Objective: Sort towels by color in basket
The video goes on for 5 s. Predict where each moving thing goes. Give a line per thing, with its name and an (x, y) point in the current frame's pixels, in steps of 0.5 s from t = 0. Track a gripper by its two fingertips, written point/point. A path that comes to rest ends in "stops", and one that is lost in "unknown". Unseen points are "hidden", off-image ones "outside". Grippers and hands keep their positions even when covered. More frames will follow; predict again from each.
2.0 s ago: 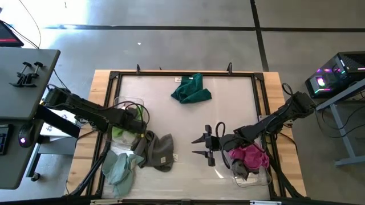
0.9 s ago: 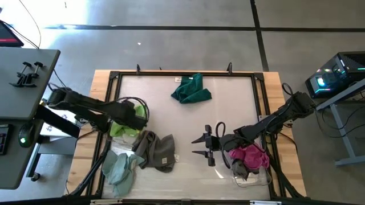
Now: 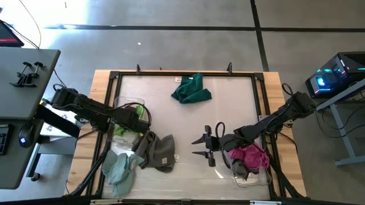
robot's left gripper: (127, 123)/(127, 123) (122, 120)/(127, 122) (133, 120)/(136, 122) (130, 124)/(131, 124) (128, 121)/(131, 122) (137, 113)/(142, 117) (165, 116)/(167, 121) (184, 146)/(185, 153) (178, 162)/(179, 168) (163, 145)/(169, 153) (157, 145)/(163, 153)

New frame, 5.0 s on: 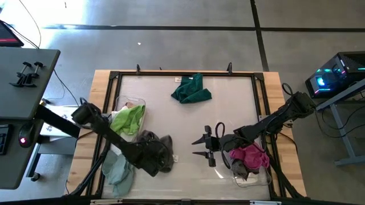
gray towel: (155, 151) (157, 151) (165, 151) (169, 150) (175, 149) (183, 148) (188, 147) (192, 146) (184, 165) (176, 165) (176, 166)
robot's left gripper: (157, 145)/(163, 153) (162, 149)/(163, 150) (173, 152)/(173, 152) (175, 148)/(175, 148) (175, 144)/(175, 144) (189, 146)/(189, 147) (199, 145)/(199, 146) (202, 148)/(202, 152) (201, 147)/(200, 159) (178, 159)/(178, 164) (170, 164)/(169, 173)
robot's right gripper: (192, 153)/(192, 145) (192, 153)/(192, 145) (193, 154)/(192, 145) (186, 156)/(184, 145) (186, 155)/(185, 143) (195, 160)/(196, 148) (195, 151)/(198, 140) (194, 147)/(198, 135) (193, 149)/(194, 143) (195, 147)/(195, 144) (192, 149)/(192, 144)

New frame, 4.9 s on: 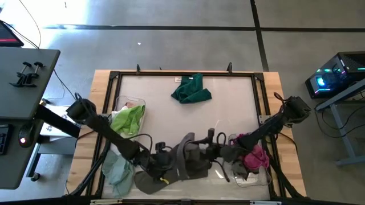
gray towel: (176, 166) (179, 168) (190, 160) (189, 159) (188, 158) (188, 154) (217, 147) (231, 150) (242, 156) stops
robot's left gripper: (172, 161)/(172, 169) (167, 171)/(166, 176) (181, 158)/(181, 158) (189, 152)/(189, 152) (194, 148)/(194, 149) (183, 141)/(186, 148) (176, 138)/(179, 145) (178, 136)/(181, 144) stops
robot's right gripper: (192, 149)/(192, 143) (192, 154)/(192, 154) (192, 157)/(192, 156) (192, 160)/(189, 150) (188, 154)/(187, 148) (188, 150)/(188, 148) (214, 142)/(214, 141) (248, 139)/(249, 138) (262, 151)/(263, 150) (254, 159)/(254, 157) (250, 161)/(252, 155)

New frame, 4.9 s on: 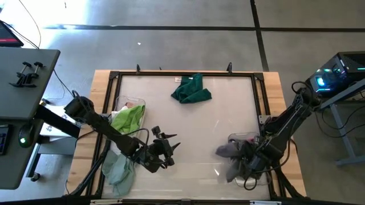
gray towel: (240, 158) (240, 157) (240, 157) (240, 157) (240, 157) (240, 156) (240, 155) (242, 154) stops
robot's right gripper: (251, 160)/(252, 156) (254, 160)/(256, 152) (259, 159)/(261, 151) (260, 169)/(261, 160) (249, 163)/(249, 155) (248, 157)/(248, 149) (249, 160)/(249, 151) (233, 156)/(233, 148) (235, 152)/(236, 145) (235, 153)/(236, 145) (245, 146)/(247, 138)

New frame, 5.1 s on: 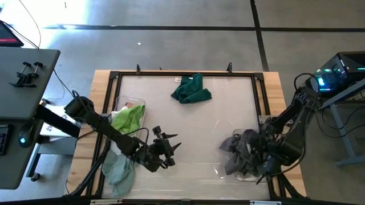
dark green towel: (191, 90) (191, 90) (191, 90) (191, 90) (191, 90) (191, 90) (191, 90) (192, 90) (193, 90) (193, 95) (191, 106)
robot's left gripper: (178, 135)/(181, 142) (178, 135)/(181, 142) (178, 135)/(181, 142) (179, 134)/(182, 141) (184, 122)/(187, 128) (187, 98)/(191, 103) (186, 91)/(192, 99) (189, 92)/(195, 99) (188, 97)/(190, 101) (187, 103)/(187, 104) (185, 107)/(185, 108)
robot's right gripper: (249, 146)/(252, 138) (248, 149)/(252, 143) (238, 149)/(242, 143) (240, 148)/(243, 141) (232, 154)/(232, 145) (216, 153)/(215, 145) stops

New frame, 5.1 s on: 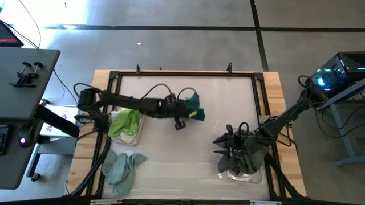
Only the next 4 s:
dark green towel: (190, 108) (183, 129) (181, 145) (186, 151) (190, 145) (194, 146) (200, 147) (216, 149) (231, 151)
robot's left gripper: (184, 111)/(184, 111) (178, 132)/(178, 132) (175, 147)/(175, 147) (178, 154)/(178, 155) (184, 146)/(184, 146) (189, 149)/(190, 150) (187, 147)/(188, 154) stops
robot's right gripper: (213, 151)/(213, 143) (214, 151)/(213, 143) (213, 151)/(213, 143) (219, 166)/(214, 157) (205, 167)/(202, 154) (189, 152)/(188, 144) (201, 156)/(201, 154) (247, 152)/(247, 151) (246, 155)/(246, 154)

